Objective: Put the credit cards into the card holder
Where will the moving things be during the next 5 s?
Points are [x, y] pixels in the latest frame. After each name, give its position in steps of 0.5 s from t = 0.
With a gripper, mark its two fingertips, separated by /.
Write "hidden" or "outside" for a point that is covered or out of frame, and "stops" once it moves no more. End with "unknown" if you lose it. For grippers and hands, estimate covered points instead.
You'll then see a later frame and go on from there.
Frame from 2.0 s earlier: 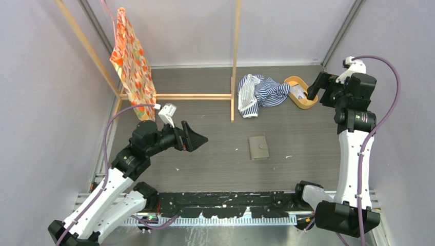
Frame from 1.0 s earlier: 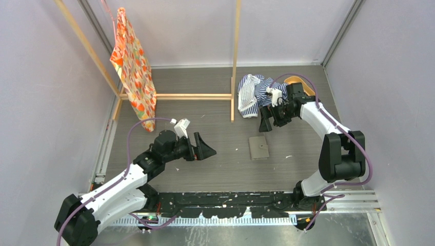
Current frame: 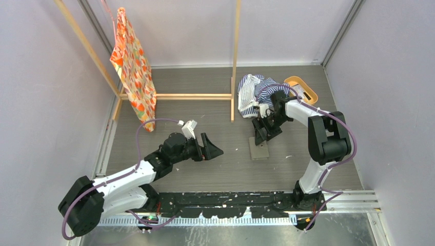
grey card holder: [258, 147] [252, 151] [248, 152] [248, 152] [248, 152] [244, 149] [244, 152] [240, 155] [242, 154] [242, 150] [240, 154]
robot's left gripper: [212, 153]/[222, 151] [217, 157]/[226, 154] [224, 159]/[233, 155] [223, 156]/[231, 152] [223, 157]/[230, 153] [225, 159]/[233, 155] [226, 155]/[236, 153] [229, 153]/[239, 153] [231, 154]/[232, 154] [231, 147]/[231, 147] [229, 150]/[230, 150]
robot's right gripper: [256, 144]/[266, 140] [254, 144]/[254, 144] [249, 142]/[260, 137] [250, 151]/[253, 146] [249, 153]/[253, 147] [250, 148]/[250, 148] [246, 146]/[247, 146] [245, 144]/[245, 144] [252, 142]/[252, 142] [254, 143]/[261, 139] [247, 140]/[250, 138]

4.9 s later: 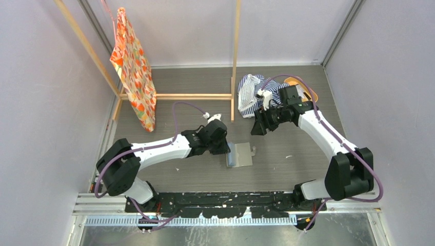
grey card holder: [240, 154] [241, 156] [241, 157] [240, 156] [238, 151] [238, 152] [232, 156] stops
robot's left gripper: [228, 151]/[229, 150] [228, 153]/[230, 152] [228, 153]/[231, 152] [230, 153]/[230, 153] [228, 144]/[228, 143] [230, 144]/[230, 144] [214, 157]/[215, 157] [210, 157]/[216, 155] [204, 147]/[215, 147] [204, 118]/[220, 124] [201, 116]/[217, 125]
robot's right gripper: [252, 133]/[259, 128] [246, 152]/[246, 152] [246, 151]/[246, 151] [246, 152]/[246, 152] [251, 139]/[257, 137] [246, 141]/[251, 140] [244, 146]/[245, 145] [244, 146]/[246, 145] [243, 149]/[245, 147] [280, 112]/[292, 108] [293, 97]/[303, 96]

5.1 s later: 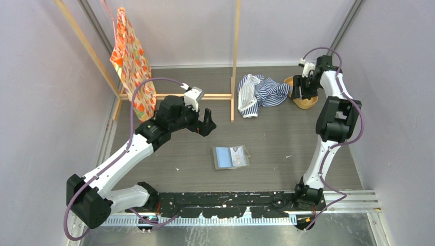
orange oval tray: [300, 92] [297, 107] [293, 123] [292, 129] stops
robot's right gripper: [292, 99]/[302, 99] [295, 106]/[299, 105] [285, 131]/[290, 130] [281, 131]/[291, 128] [287, 131]/[297, 120] [288, 133]/[296, 121] [287, 134]/[294, 122] [286, 133]/[294, 122] [286, 130]/[292, 123] [285, 128]/[294, 122] [284, 126]/[297, 128]

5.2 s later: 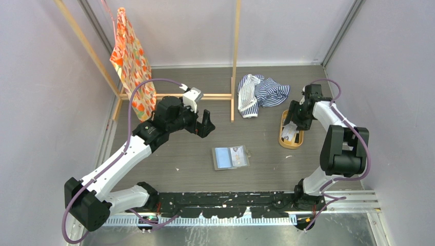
robot's left gripper: [199, 117]/[215, 127] [199, 117]/[215, 127] [199, 117]/[215, 127] [199, 117]/[215, 127] [199, 117]/[215, 127] [200, 117]/[216, 127] [201, 117]/[217, 127] [202, 117]/[217, 127] [202, 117]/[217, 127] [202, 117]/[217, 127] [214, 121]/[227, 130]
robot's right gripper: [285, 125]/[296, 129] [283, 127]/[297, 134] [284, 126]/[296, 131] [285, 126]/[295, 130] [285, 125]/[295, 129] [290, 122]/[296, 124] [283, 125]/[294, 129] [284, 126]/[295, 129] [285, 126]/[296, 129] [289, 122]/[290, 123] [292, 122]/[292, 122]

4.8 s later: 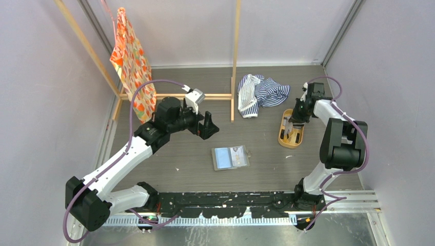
orange credit card: [292, 134] [292, 134] [292, 134] hidden hidden hidden [285, 132] [273, 125] [252, 139] [248, 146] [248, 153]
robot's left gripper: [205, 118]/[219, 129] [251, 136]/[262, 146] [283, 131]/[291, 136] [289, 134]/[294, 137] [291, 134]/[291, 135] [287, 133]/[287, 133] [278, 133]/[278, 133] [264, 129]/[264, 129] [243, 141]/[243, 141] [239, 154]/[239, 154] [239, 155]/[239, 155]
robot's right gripper: [291, 122]/[291, 122] [293, 124]/[293, 124] [292, 125]/[292, 125] [293, 125]/[293, 125] [294, 125]/[294, 125] [290, 124]/[295, 128] [293, 116]/[300, 120] [286, 115]/[297, 112] [266, 140]/[265, 124] [253, 150]/[251, 140] [251, 150]/[251, 148]

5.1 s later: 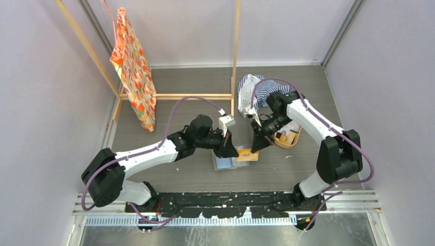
orange credit card: [247, 155] [247, 142] [246, 114] [246, 114] [245, 118] [247, 137] [247, 138] [246, 141] [241, 144] [238, 148] [236, 152]
robot's left gripper: [238, 155]/[239, 155] [223, 147]/[231, 153] [237, 129]/[243, 128] [245, 116]/[246, 116] [244, 120]/[244, 120] [244, 139]/[244, 140] [244, 141]/[244, 141] [225, 137]/[230, 139] [215, 151]/[219, 151] [221, 159]/[222, 159] [219, 159]/[220, 158]
robot's right gripper: [251, 151]/[251, 151] [255, 136]/[255, 136] [252, 115]/[252, 115] [252, 113]/[252, 113] [253, 116]/[256, 116] [253, 126]/[255, 126] [250, 131]/[250, 131] [249, 134]/[249, 134] [238, 138]/[238, 138] [239, 139]/[239, 139] [240, 145]/[240, 145]

